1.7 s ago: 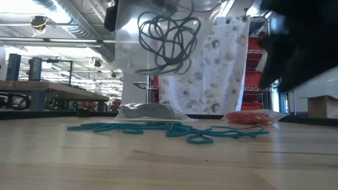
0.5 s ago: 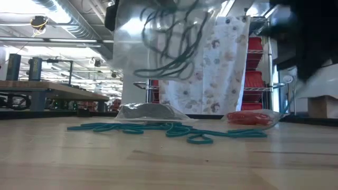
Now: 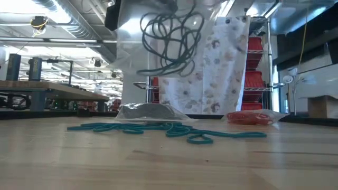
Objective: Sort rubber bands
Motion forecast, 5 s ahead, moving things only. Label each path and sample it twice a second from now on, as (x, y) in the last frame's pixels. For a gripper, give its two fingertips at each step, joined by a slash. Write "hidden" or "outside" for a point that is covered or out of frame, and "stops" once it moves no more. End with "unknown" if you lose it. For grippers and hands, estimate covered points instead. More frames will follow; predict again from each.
clear zip bag with teal bands: (165, 33) (170, 42) (181, 26) (185, 18) (169, 30) (161, 34) (152, 29) (146, 25) (146, 25) (151, 33) (170, 33)
teal rubber band: hidden hidden (194, 6) (198, 10) (180, 27) (169, 35) (158, 27) (152, 21) (151, 21) (156, 34) (181, 36)
teal rubber band: (228, 134) (228, 134) (228, 134) (228, 134) (228, 134) (228, 134) (228, 134) (237, 134) (260, 135) (290, 32) hidden
teal rubber band: (194, 136) (194, 136) (194, 136) (194, 136) (194, 136) (194, 136) (194, 136) (196, 136) (199, 137) (201, 137) (202, 137)
robot's left gripper: (177, 12)/(177, 12) (179, 28)/(179, 28) (194, 1)/(194, 1) outside (183, 2)/(183, 2) (176, 9)/(176, 9) outside outside outside (164, 2)/(164, 2) (177, 17)/(177, 17)
robot's right gripper: outside outside outside outside outside (285, 68)/(265, 69) (243, 105)/(234, 105) (240, 142)/(229, 138) (259, 146)/(259, 146) (282, 18)/(282, 18) outside

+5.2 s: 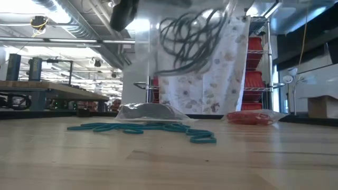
clear zip bag with teal bands: (180, 32) (182, 30) (169, 27) (137, 30) (135, 32) (138, 31) (140, 31) (151, 27) (162, 24) (171, 21) (172, 20)
teal rubber band: (193, 35) (191, 35) (176, 31) (138, 34) (136, 38) (139, 37) (142, 36) (155, 32) (169, 27) (180, 24) (180, 25)
teal rubber band: hidden hidden (170, 20) (138, 27) (136, 32) (139, 31) (142, 31) (155, 26) (168, 22) (179, 19) (179, 20)
teal rubber band: (202, 137) (202, 137) (202, 137) (202, 137) (206, 129) (227, 88) (248, 47) (225, 31) (201, 15) (183, 4) (185, 10)
teal rubber band: (178, 128) (178, 128) (178, 128) (178, 128) (183, 129) (206, 131) (228, 133) stops
robot's left gripper: (191, 5)/(191, 5) outside (180, 1)/(180, 1) (146, 10)/(146, 10) (145, 9)/(145, 9) (144, 7)/(144, 7) (151, 8)/(151, 8) (181, 14)/(181, 14) outside outside outside
robot's right gripper: outside outside outside (224, 57)/(221, 64) (204, 135)/(207, 130) (238, 132)/(238, 132) (267, 44)/(267, 44) outside outside outside outside

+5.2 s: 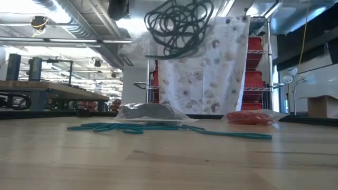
clear zip bag with teal bands: (172, 20) (168, 21) (149, 44) (145, 48) (145, 48) (144, 47) (142, 46) (146, 43) (156, 35) (162, 31) (163, 33)
teal rubber band: (180, 25) (178, 26) (150, 58) (145, 63) (146, 62) (145, 61) (144, 59) (149, 56) (161, 47) (168, 41) (167, 43)
teal rubber band: (178, 20) (177, 22) (151, 55) (146, 60) (147, 59) (146, 57) (145, 55) (150, 52) (163, 43) (170, 37) (169, 39)
teal rubber band: (185, 11) (185, 15) (159, 46) (155, 52) (155, 50) (154, 48) (153, 45) (159, 41) (171, 30) (177, 25) (176, 28)
teal rubber band: (228, 133) (228, 133) (228, 133) (229, 133) (229, 132) (234, 123) (242, 107) (246, 21) hidden hidden hidden
robot's left gripper: outside outside (160, 33)/(160, 33) (160, 31)/(160, 31) (160, 31)/(160, 31) (159, 28)/(159, 28) (158, 26)/(158, 26) (158, 27)/(158, 27) (174, 9)/(174, 9) (178, 5)/(178, 4) (178, 8)/(178, 8)
robot's right gripper: outside outside outside (230, 89)/(227, 95) (213, 144)/(212, 141) (223, 139)/(223, 139) (235, 80)/(235, 80) outside outside outside outside

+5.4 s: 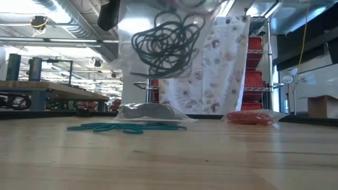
clear zip bag with teal bands: (165, 34) (162, 31) (161, 30) (163, 28) (170, 22) (171, 24) (153, 27) (127, 29) (124, 28) (128, 32) (133, 36)
teal rubber band: (167, 45) (164, 41) (163, 40) (167, 37) (177, 29) (178, 31) (157, 36) (128, 40) (124, 41) (127, 47) (132, 54)
teal rubber band: (169, 41) (166, 37) (165, 36) (169, 33) (179, 25) (179, 28) (159, 33) (129, 38) (125, 39) (128, 45) (133, 53)
teal rubber band: (175, 31) (172, 27) (171, 27) (175, 23) (184, 17) (185, 20) (163, 26) (133, 34) (129, 35) (133, 42) (138, 50)
teal rubber band: (187, 1) (183, 7) (178, 13) (178, 12) (186, 9) (186, 13) (163, 22) (130, 31) (126, 32) (129, 39) (134, 47)
teal rubber band: (161, 127) (161, 127) (161, 127) (161, 127) (161, 127) (161, 127) (161, 127) (161, 127) (161, 127) (196, 97) (239, 61)
robot's left gripper: (177, 8)/(177, 8) outside (176, 1)/(176, 1) (176, 1)/(176, 1) outside outside (171, 12)/(171, 12) (138, 10)/(138, 10) (137, 9)/(137, 9) (137, 8)/(137, 8) (147, 17)/(147, 17)
robot's right gripper: outside outside outside outside outside outside outside (200, 56)/(198, 57) (180, 125)/(179, 121) (204, 129)/(204, 129) (255, 14)/(255, 14)

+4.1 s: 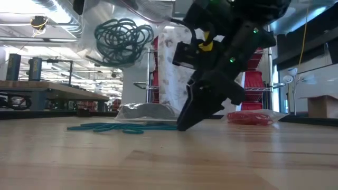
clear zip bag with teal bands: (124, 28) (129, 33) (138, 38) (161, 46) (167, 41) (173, 37) (158, 29) (138, 21) (121, 15) stops
teal rubber band: (123, 41) (128, 48) (138, 56) (162, 63) (171, 55) (179, 46) (162, 37) (138, 28) (119, 20) (117, 21) (115, 22)
teal rubber band: (124, 39) (129, 47) (139, 55) (164, 61) (172, 52) (181, 43) (163, 34) (139, 25) (120, 18) (118, 19) (116, 20)
teal rubber band: (128, 35) (134, 43) (144, 51) (170, 57) (178, 47) (187, 38) (169, 30) (144, 23) (123, 17) (121, 18) (119, 19)
teal rubber band: (125, 33) (130, 41) (140, 49) (166, 53) (175, 44) (184, 34) (165, 26) (139, 18) (118, 12) (116, 13) (113, 14)
teal rubber band: (161, 127) (204, 90) (239, 61) hidden hidden (193, 25) (171, 20) (143, 13) (120, 8) (117, 9) (114, 9)
teal rubber band: (149, 128) (149, 128) (149, 128) (149, 128) (149, 128) (149, 128) (149, 128) (149, 128) (151, 128) (163, 126) (175, 124)
robot's left gripper: (137, 9)/(137, 9) (138, 8)/(138, 8) (154, 19)/(154, 19) (172, 25)/(172, 25) (182, 11)/(182, 11) outside outside outside outside stops
robot's right gripper: (181, 131)/(180, 127) (214, 119)/(214, 119) outside outside outside outside outside (199, 40)/(196, 45) (166, 114)/(168, 114) (160, 136)/(162, 135) (203, 116)/(203, 116)

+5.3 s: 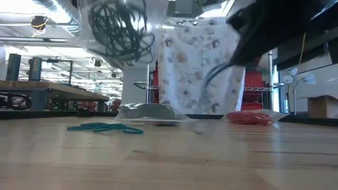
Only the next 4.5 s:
clear zip bag with teal bands: (121, 23) (154, 46) (171, 52) (188, 42) (190, 40) (156, 26) (144, 22) (138, 19) (133, 17) (133, 20)
teal rubber band: (119, 31) (152, 65) (172, 73) (191, 56) (192, 56) (156, 39) (143, 33) (138, 32) (132, 31) (132, 31)
teal rubber band: (120, 28) (153, 63) (173, 71) (192, 54) (193, 54) (157, 37) (144, 32) (138, 31) (133, 29) (133, 30)
teal rubber band: (124, 26) (157, 61) (178, 68) (197, 50) (198, 50) (161, 34) (147, 30) (141, 29) (135, 28) (136, 28)
teal rubber band: (118, 22) (153, 57) (173, 65) (193, 46) (194, 47) (156, 31) (143, 27) (137, 26) (132, 26) (132, 26)
teal rubber band: (120, 17) (158, 54) (180, 61) (201, 40) (201, 41) (160, 28) (146, 25) (140, 25) (134, 24) (135, 24)
teal rubber band: (212, 91) (253, 33) hidden (190, 8) (189, 17) (156, 13) (144, 12) (138, 12) (131, 13) (131, 13)
teal rubber band: (118, 129) (118, 129) (118, 129) (118, 129) (118, 129) (118, 129) (121, 129) (124, 128) (127, 128) (193, 108)
teal rubber band: (93, 127) (93, 127) (93, 127) (93, 127) (93, 127) (93, 127) (94, 127) (95, 127) (97, 127) (162, 117)
robot's left gripper: outside (167, 23)/(167, 23) (185, 27)/(185, 27) (196, 13)/(196, 13) (198, 13)/(198, 12) (172, 2)/(172, 2) outside (146, 1)/(146, 1) outside outside
robot's right gripper: (233, 68)/(233, 68) outside outside outside outside/(191, 3) outside (169, 69)/(172, 74) (122, 128)/(132, 126) (135, 138)/(136, 137) (207, 103)/(207, 103)

